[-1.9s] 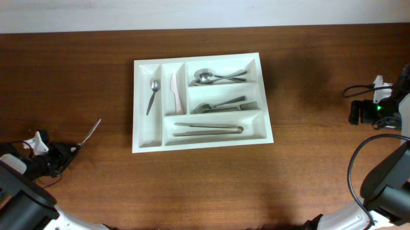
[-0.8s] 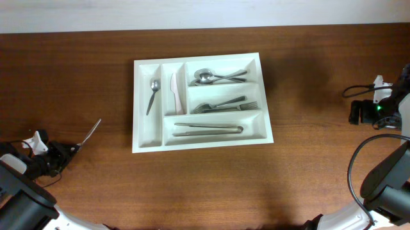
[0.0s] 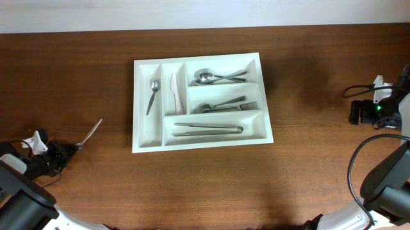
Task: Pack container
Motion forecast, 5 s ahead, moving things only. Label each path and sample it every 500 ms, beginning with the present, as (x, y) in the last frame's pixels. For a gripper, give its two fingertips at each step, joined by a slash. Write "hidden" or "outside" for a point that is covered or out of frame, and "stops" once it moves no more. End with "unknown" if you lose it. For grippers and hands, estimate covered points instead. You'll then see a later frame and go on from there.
small metal teaspoon: (86, 137) (86, 136) (85, 131) (84, 119) (90, 109) (111, 96) (121, 99) (131, 102) (141, 105) (145, 109) (151, 122)
robot's left gripper: (77, 150)/(77, 149) (77, 149)/(77, 149) (75, 142)/(75, 142) (75, 132)/(75, 132) (83, 122)/(83, 122) (101, 102)/(101, 102) (115, 106)/(115, 106) (133, 111)/(133, 111) (137, 118)/(137, 118) (137, 121)/(137, 121) (136, 124)/(137, 118)

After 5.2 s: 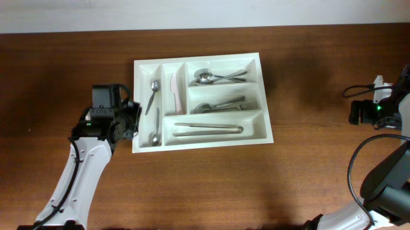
robot's left gripper: (135, 115)/(137, 107) (119, 74)/(144, 61) (80, 127)/(117, 117) (91, 163)/(128, 154) (95, 165)/(131, 157) (101, 164)/(140, 167) (116, 142)/(154, 161) (120, 144)/(156, 159) (103, 143)/(140, 147) stops

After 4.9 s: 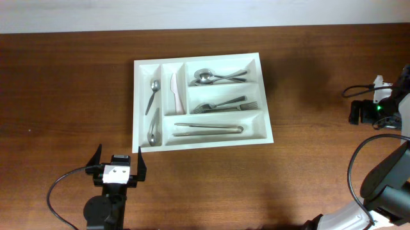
robot's right gripper: (351, 120)/(383, 125) (351, 120)/(383, 125) (351, 120)/(383, 125) (374, 94)/outside (332, 105)/(378, 104) (323, 130)/(368, 130) (310, 136)/(352, 134) (299, 135)/(336, 133) (290, 141)/(324, 139) stops

